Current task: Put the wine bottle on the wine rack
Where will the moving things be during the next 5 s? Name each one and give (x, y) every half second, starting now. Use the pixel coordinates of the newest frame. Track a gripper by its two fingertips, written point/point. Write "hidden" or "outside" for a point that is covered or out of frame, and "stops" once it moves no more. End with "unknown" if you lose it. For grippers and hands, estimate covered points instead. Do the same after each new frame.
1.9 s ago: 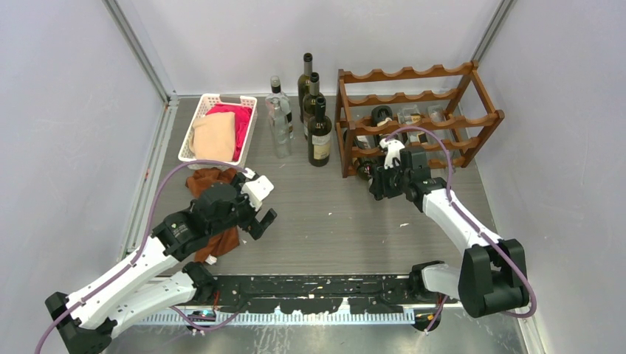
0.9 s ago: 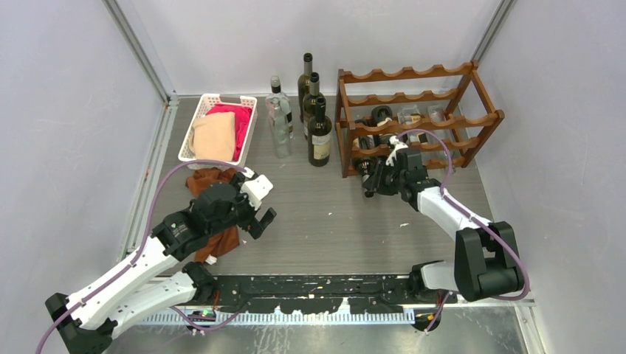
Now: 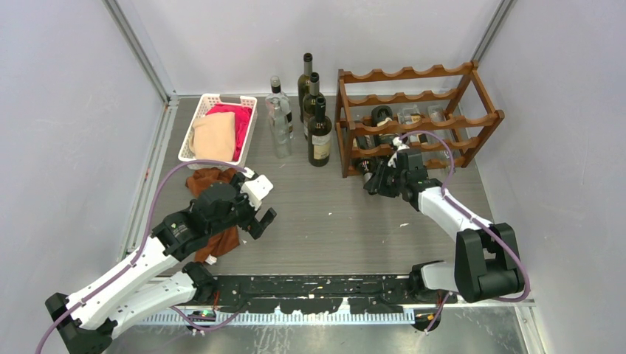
dark wine bottle with silver neck: (365, 152) (363, 146) (363, 142) (362, 140) stops
robot's right gripper: (366, 187)/(374, 189) (362, 184)/(369, 186) (360, 181)/(367, 184) (362, 181)/(370, 183) (362, 181)/(369, 183) (361, 179)/(368, 181) (359, 174)/(366, 176) (356, 171)/(371, 177) (362, 179)/(374, 184) (363, 178)/(369, 180) (358, 176)/(376, 183)

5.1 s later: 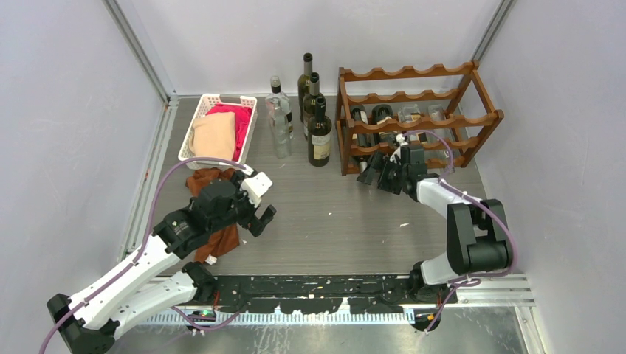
dark wine bottle with cream label: (319, 136) (319, 136) (319, 136) (319, 136) (319, 136) (319, 136) (314, 147) (307, 164) (299, 198) (299, 228) (306, 234)
robot's left gripper: (252, 192)/(272, 216) (257, 184)/(279, 206) (284, 170)/(307, 181) (294, 140)/(314, 157) (306, 130)/(324, 148) (314, 128)/(332, 143) (318, 132)/(332, 145) (303, 160)/(317, 172) (299, 200)/(311, 213) (297, 226)/(307, 241) (305, 238)/(313, 250)
robot's right gripper: (359, 179)/(378, 186) (362, 192)/(380, 184) (378, 198)/(397, 181) (380, 199)/(399, 182) (381, 200)/(400, 185) (382, 203)/(400, 189) (382, 204)/(400, 191) (382, 203)/(400, 188) (378, 214)/(391, 194) (383, 222)/(384, 192) (374, 224)/(367, 190)

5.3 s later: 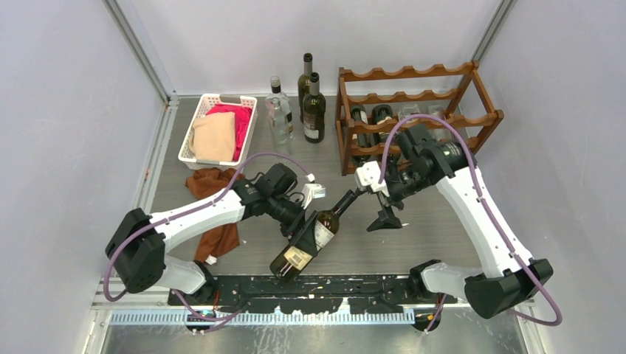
dark wine bottle with cream label: (310, 238) (313, 246) (314, 248) (315, 249) (324, 245) (330, 244) (345, 214) (371, 196) (390, 183) (390, 174) (389, 165)
robot's left gripper: (309, 243)/(316, 253) (312, 251)/(318, 261) (316, 251)/(319, 261) (316, 252)/(319, 262) (310, 243)/(313, 263) (288, 212)/(298, 231) (257, 187)/(278, 208) (245, 189)/(268, 208) stops
robot's right gripper: (367, 229)/(355, 196) (356, 234)/(339, 208) (356, 239)/(344, 221) (354, 238)/(348, 228) (360, 244)/(356, 234) (366, 248)/(363, 238) (378, 230)/(379, 221) (403, 221)/(408, 214) (418, 213)/(426, 208) (416, 202)/(424, 199) (410, 194)/(418, 192)

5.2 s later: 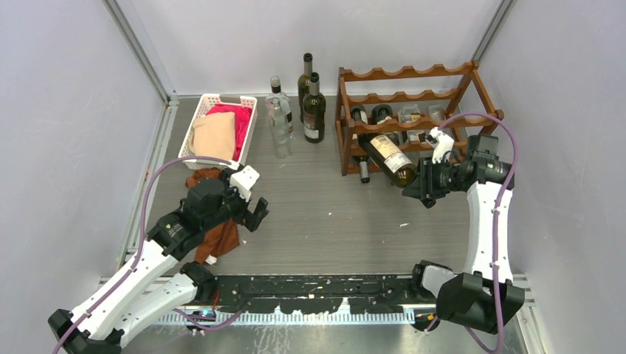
dark wine bottle with cream label: (389, 160) (383, 148) (376, 135) (370, 124) (367, 121) (366, 116) (363, 113) stops
robot's right gripper: (403, 192)/(411, 191) (391, 182)/(399, 182) (378, 171)/(387, 170) (369, 160)/(378, 160) (364, 158)/(374, 158) (365, 151)/(374, 151) (361, 151)/(371, 150) (362, 152)/(372, 151) (357, 138)/(376, 138) (359, 134)/(380, 133) (366, 150)/(376, 145)

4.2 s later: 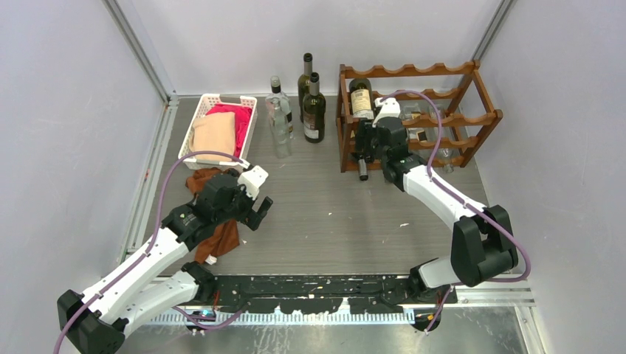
robot's left gripper: (243, 193)/(266, 212) (243, 193)/(266, 212) (243, 192)/(265, 211) (243, 192)/(266, 212) (243, 192)/(266, 212) (247, 186)/(271, 205) (256, 153)/(281, 156) (264, 135)/(288, 141) (260, 124)/(274, 135) (268, 121)/(278, 135) (276, 121)/(285, 136)
robot's right gripper: (358, 136)/(377, 136) (364, 136)/(384, 132) (368, 158)/(370, 156) (372, 164)/(372, 163) (372, 158)/(373, 157) (376, 165)/(382, 160) (370, 187)/(382, 167) (371, 190)/(385, 173) stops

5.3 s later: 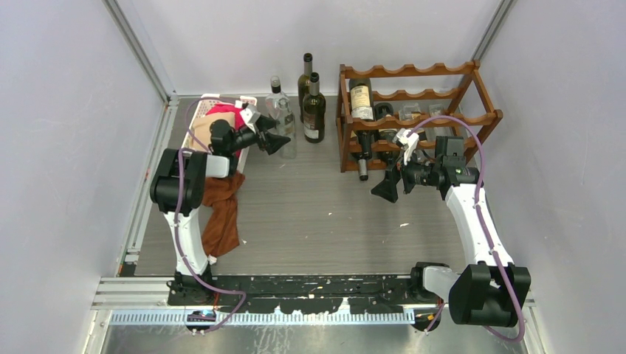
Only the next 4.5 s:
clear unlabelled glass bottle: (286, 132) (294, 137) (298, 141) (298, 142) (298, 144) (298, 147) (304, 163) (306, 199) (304, 236) (317, 242)
robot's left gripper: (281, 123)/(291, 138) (286, 136)/(294, 149) (288, 143)/(296, 158) (287, 133)/(296, 151) (298, 132)/(304, 150) (305, 137)/(309, 149) (303, 158)/(307, 169) (301, 202)/(308, 216) (307, 233)/(312, 249) (323, 236)/(327, 253)
robot's right gripper: (372, 190)/(386, 173) (372, 190)/(386, 173) (372, 191)/(386, 174) (372, 191)/(386, 174) (372, 192)/(386, 175) (372, 193)/(386, 176) (374, 196)/(387, 178) (378, 207)/(386, 183) (363, 227)/(360, 199) (354, 235)/(349, 210)

